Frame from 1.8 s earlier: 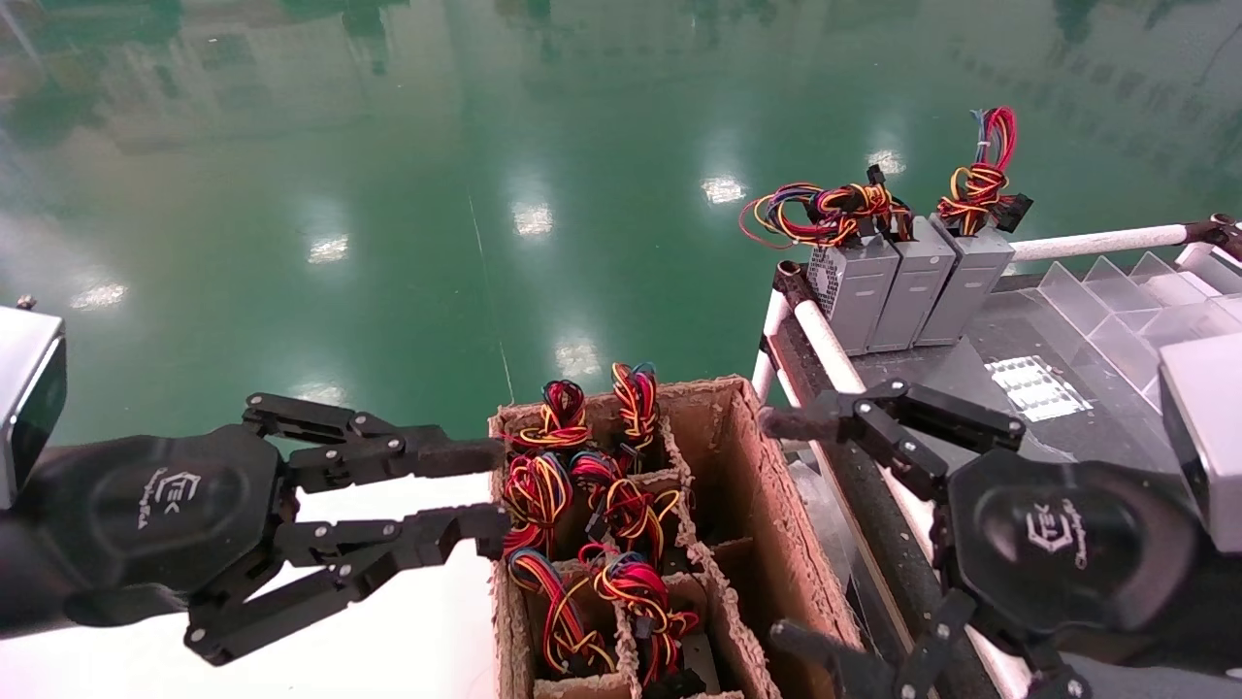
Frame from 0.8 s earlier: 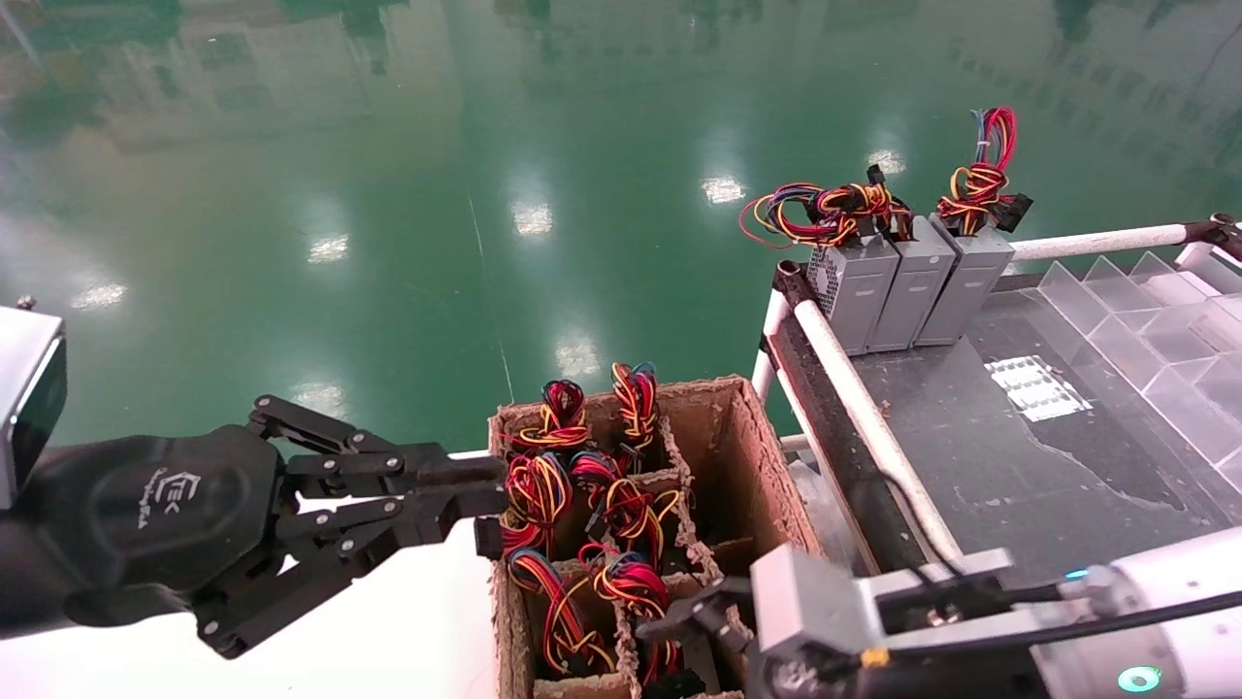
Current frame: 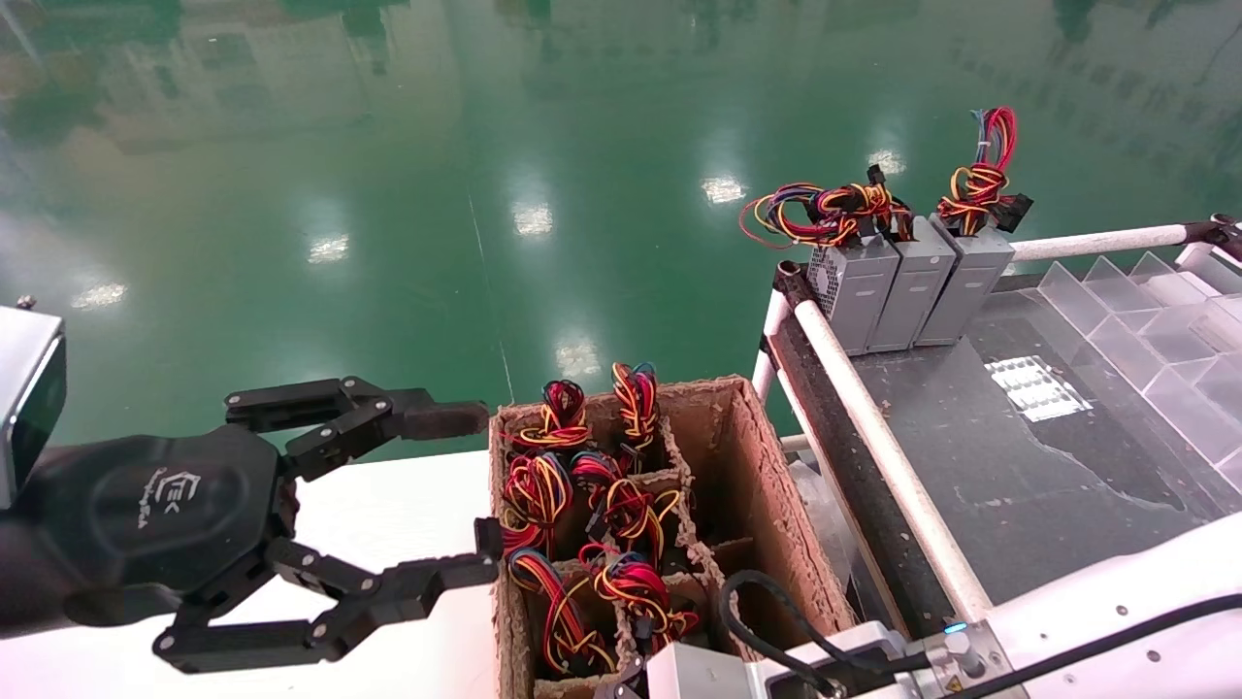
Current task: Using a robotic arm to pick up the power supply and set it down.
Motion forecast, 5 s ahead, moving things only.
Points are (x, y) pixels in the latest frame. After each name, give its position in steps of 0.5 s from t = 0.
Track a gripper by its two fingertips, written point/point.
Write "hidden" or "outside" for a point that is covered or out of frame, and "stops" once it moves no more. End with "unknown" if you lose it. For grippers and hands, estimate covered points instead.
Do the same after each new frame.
grey power supply with coloured cables: hidden hidden hidden hidden hidden (644, 641) (751, 499) (910, 323) (995, 388) (1049, 437) (984, 424)
robot's left gripper: (497, 547)/(496, 433) (475, 590)/(477, 405) (466, 603)/(470, 397) stops
robot's right gripper: outside outside outside outside outside (560, 657)/(562, 648) (679, 401)/(681, 394) (905, 175)/(908, 170) (1062, 233)/(1064, 229) (1011, 324)/(1013, 320) (922, 307)/(924, 304)

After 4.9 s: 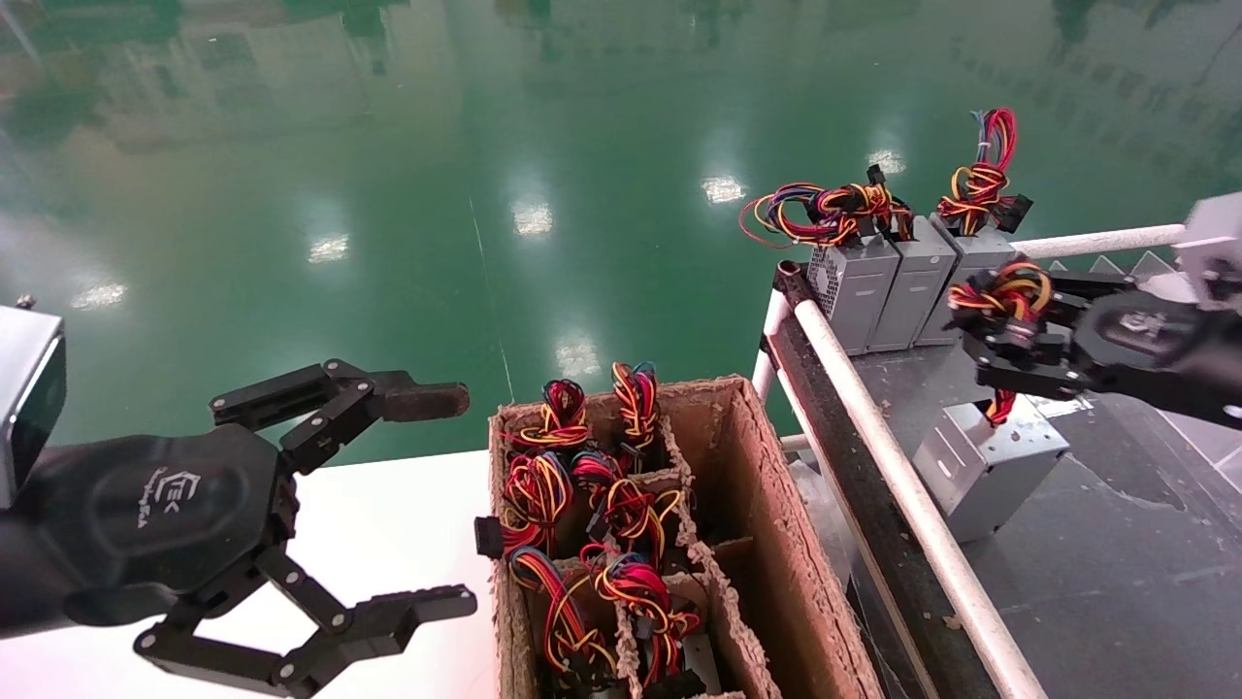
grey power supply with coloured cables: (994, 431) (945, 398) (918, 361) (907, 336) (895, 311) (892, 304) (892, 309) (886, 310) (871, 317) (860, 322) (860, 322)
robot's right gripper: (936, 314)/(938, 311) (870, 291)/(872, 288) (836, 252)/(839, 249) (847, 209)/(849, 207) (857, 181)/(860, 178) (839, 195)/(842, 193) (846, 209)/(849, 206) (839, 226)/(853, 214) (840, 259)/(873, 224) (852, 252)/(899, 202) (868, 219)/(920, 162)

